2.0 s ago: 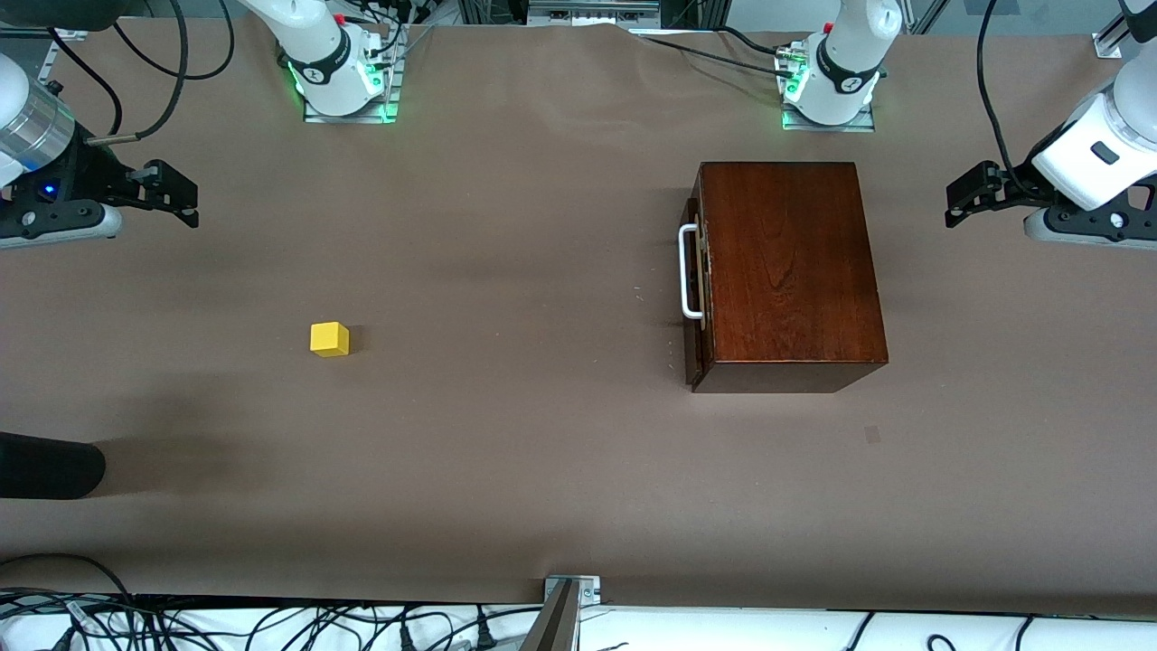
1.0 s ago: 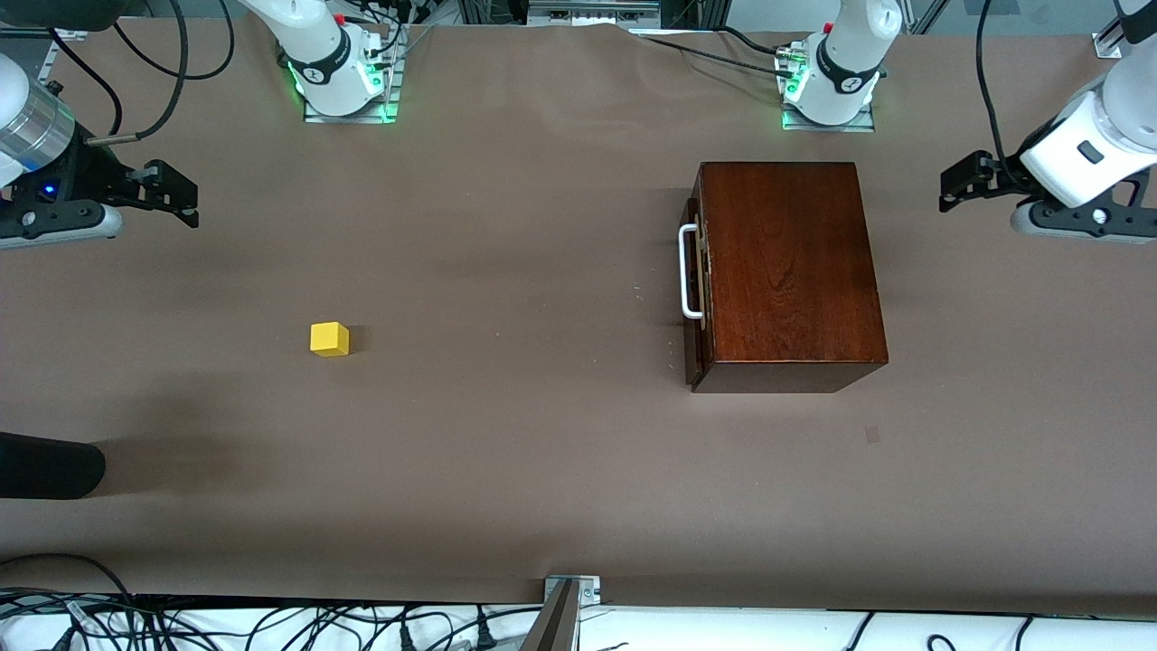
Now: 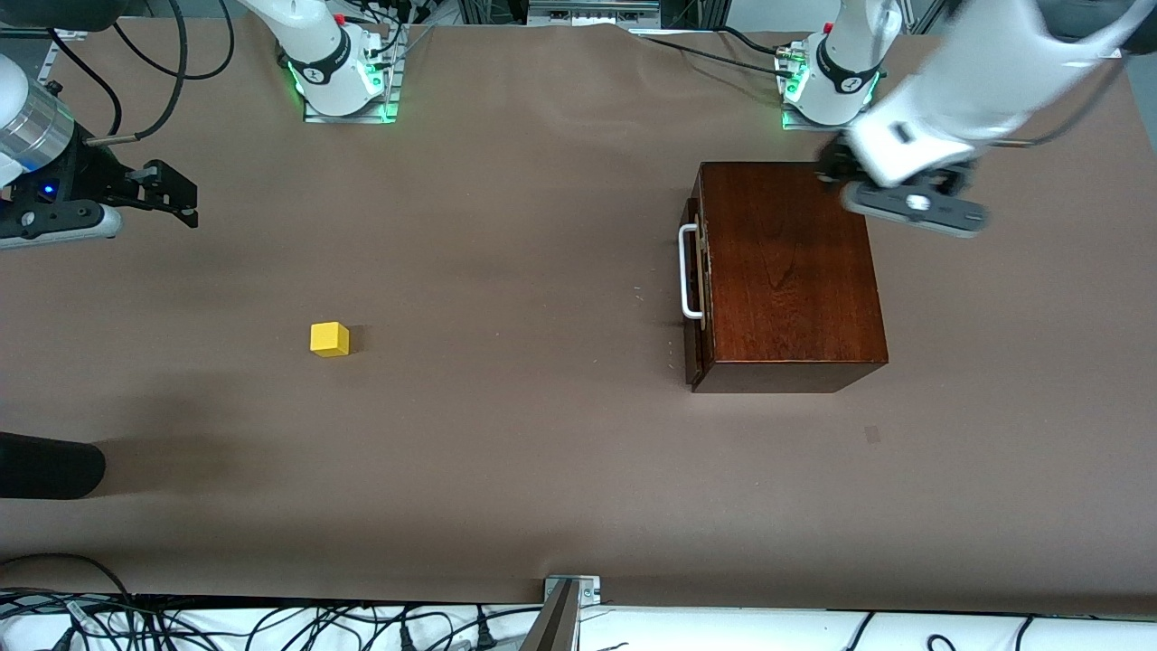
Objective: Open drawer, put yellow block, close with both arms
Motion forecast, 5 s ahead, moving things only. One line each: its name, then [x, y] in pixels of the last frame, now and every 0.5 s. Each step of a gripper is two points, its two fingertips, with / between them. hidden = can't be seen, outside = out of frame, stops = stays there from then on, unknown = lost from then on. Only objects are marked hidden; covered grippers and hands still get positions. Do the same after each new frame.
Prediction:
wooden drawer with white handle: [774, 275] [774, 275] [774, 275] [774, 275] [774, 275] [774, 275] [774, 275] [756, 275] [734, 275] [714, 275] [707, 275]
robot's left gripper: [829, 183]/[899, 201] [661, 202]/[723, 213] [627, 247]/[682, 252] [635, 256]/[685, 258] [633, 259]/[683, 261] [639, 263]/[688, 264] [640, 263]/[689, 263] [630, 261]/[678, 262] [593, 254]/[642, 257] [567, 252]/[616, 256] [550, 249]/[600, 254]

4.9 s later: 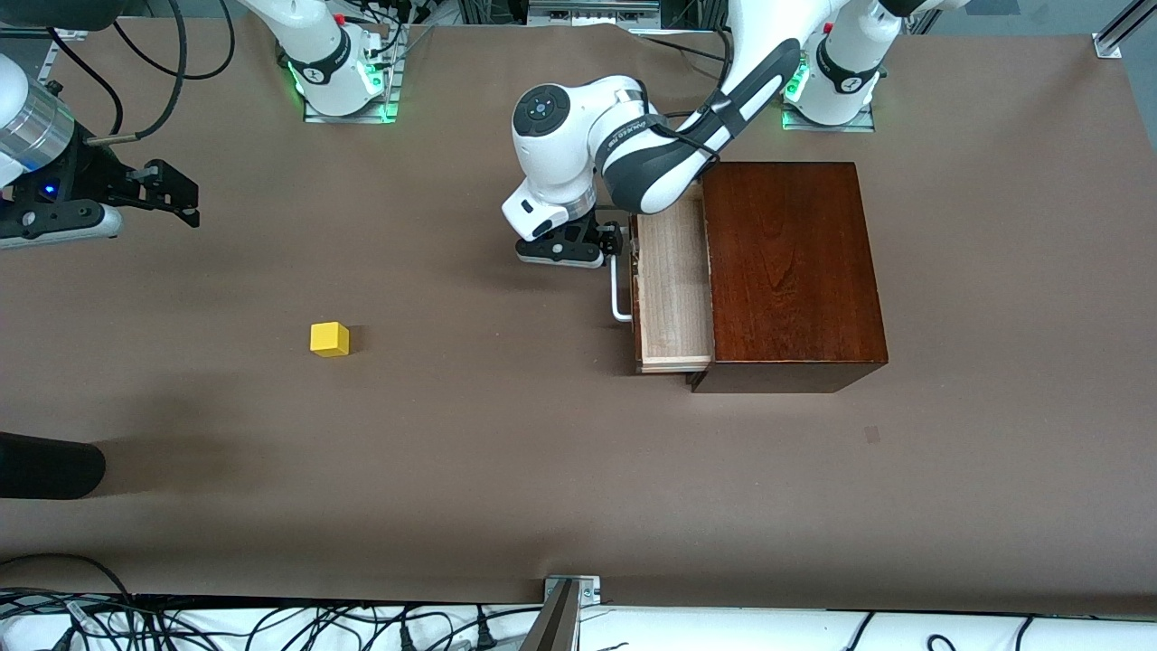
yellow block: [329, 338] [329, 338] [329, 338] [329, 338] [329, 338] [327, 338] [358, 337] [392, 335] [476, 297] [599, 235] [671, 207]
robot's left gripper: [555, 250]/[604, 255] [573, 235]/[630, 237] [770, 262]/[844, 269] [928, 250]/[1005, 257] [953, 235]/[1027, 239] stops
robot's right gripper: [118, 231]/[193, 221] [119, 231]/[194, 221] [197, 288]/[260, 276] [250, 334]/[304, 321] [289, 344]/[336, 336] [298, 340]/[339, 335] [305, 349]/[333, 345] [341, 350]/[369, 337] [447, 307]/[471, 285] [588, 242]/[602, 214] [670, 218]/[674, 192]

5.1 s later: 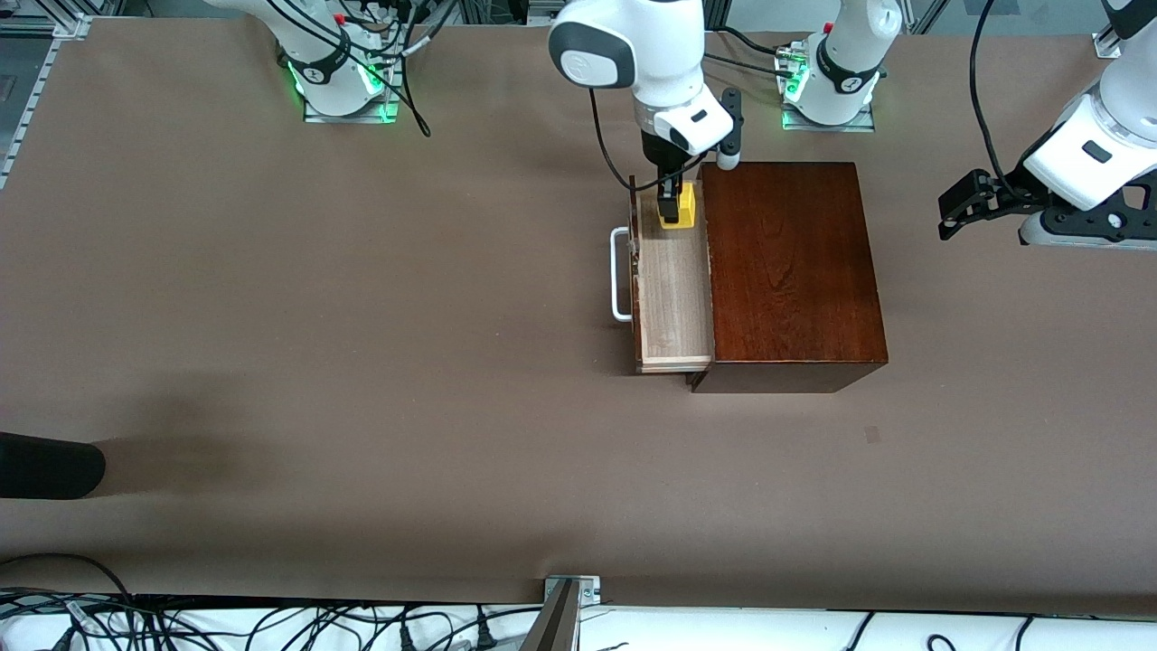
yellow block: [676, 206] [662, 233] [659, 242] [658, 248] [658, 248] [658, 248] [658, 248] [658, 248] [658, 248] hidden hidden
wooden drawer with white handle: [707, 275] [707, 275] [707, 275] [707, 275] [707, 275] [707, 275] [707, 275] [707, 275] [711, 275] [735, 275] [759, 275]
robot's left gripper: [946, 230]/[1021, 235] [945, 230]/[1020, 235] [941, 228]/[1016, 234] [934, 225]/[1009, 232] [922, 215]/[994, 223] [897, 184]/[960, 220] [804, 116]/[836, 173] [650, 175]/[666, 234] [583, 224]/[581, 275] [608, 249]/[608, 298] [653, 246]/[656, 296]
robot's right gripper: [672, 220]/[674, 195] [660, 246]/[658, 221] [655, 255]/[653, 231] [656, 259]/[653, 235] [661, 269]/[657, 229] [634, 261]/[640, 215] [370, 338]/[429, 283] [170, 267]/[243, 231] [142, 239]/[212, 221] [134, 248]/[206, 236] [116, 251]/[190, 240]

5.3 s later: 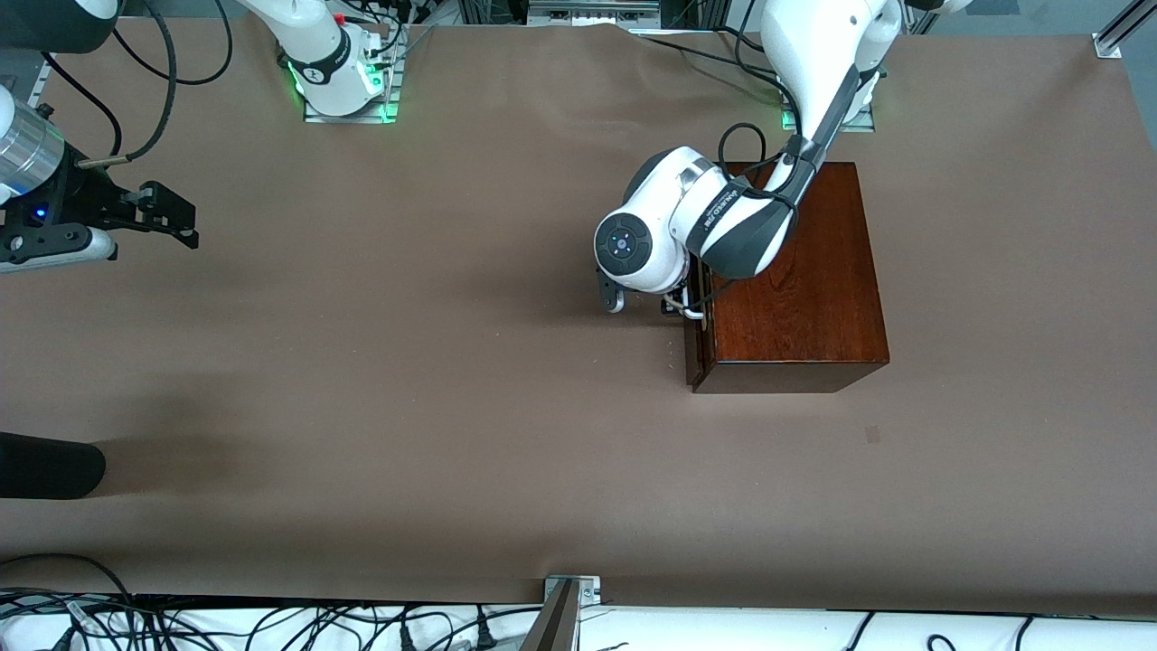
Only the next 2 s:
robot's left gripper: [677, 249]/[681, 299] [671, 253]/[674, 305] [728, 251]/[745, 311] [883, 284]/[930, 343] [923, 245]/[999, 256]

